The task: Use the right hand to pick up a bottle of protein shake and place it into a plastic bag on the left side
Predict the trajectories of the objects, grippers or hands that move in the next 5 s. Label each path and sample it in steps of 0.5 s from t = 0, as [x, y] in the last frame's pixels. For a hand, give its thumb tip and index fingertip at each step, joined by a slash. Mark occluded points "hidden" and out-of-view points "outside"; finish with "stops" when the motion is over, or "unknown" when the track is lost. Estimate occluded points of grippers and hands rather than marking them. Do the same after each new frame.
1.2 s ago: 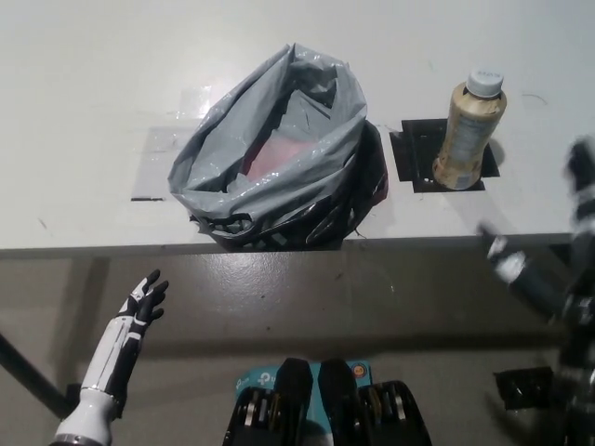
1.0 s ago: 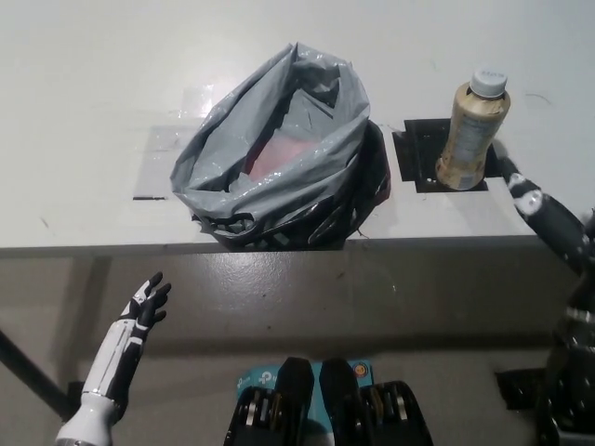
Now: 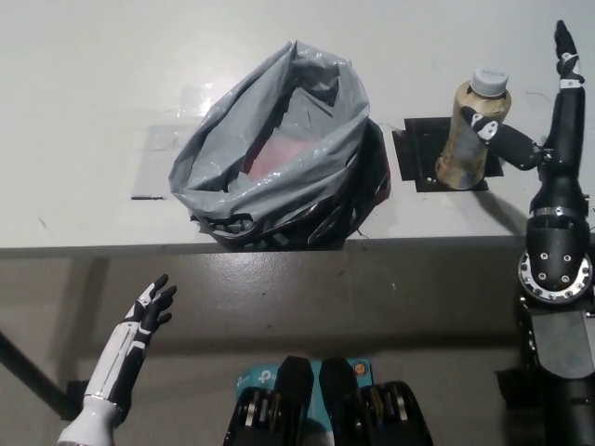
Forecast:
tan protein shake bottle: [472, 132] [472, 131] [476, 127] [469, 130] [425, 152] [418, 91] [405, 23] [315, 17] [225, 49] [230, 103] [247, 150]
gray and black plastic bag: [283, 154] [283, 154] [283, 154] [283, 154] [263, 156] [251, 158] stops
left robot hand: [157, 301]/[165, 276] [158, 301]/[167, 276] [158, 301]/[168, 276] [159, 301]/[170, 275] [159, 293]/[171, 266] [160, 286]/[172, 259] [161, 285]/[173, 257] [163, 286]/[176, 258] [167, 286]/[180, 257] stops
right robot hand: [464, 111]/[561, 22] [450, 121]/[524, 31] [452, 106]/[517, 24] [468, 77]/[514, 29] [454, 90]/[454, 76] [467, 33]/[456, 26] [461, 1]/[448, 0] [361, 0]/[345, 0] [257, 0]/[241, 0] [212, 19]/[235, 0] [198, 30]/[258, 0]

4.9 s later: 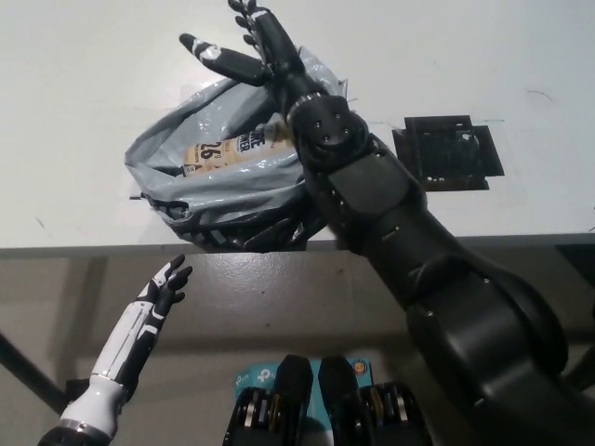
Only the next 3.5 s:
left robot hand: [169, 284]/[182, 256] [170, 296]/[183, 269] [170, 304]/[183, 275] [162, 307]/[174, 279] [151, 301]/[162, 275] [145, 302]/[160, 275] [146, 300]/[161, 274] [151, 302]/[164, 275]
right robot hand: [183, 38]/[243, 0] [256, 0]/[319, 0] [348, 38]/[434, 15] [432, 221]/[489, 135] [437, 328]/[488, 257] [426, 340]/[465, 272] [426, 338]/[458, 273] [423, 336]/[455, 274]

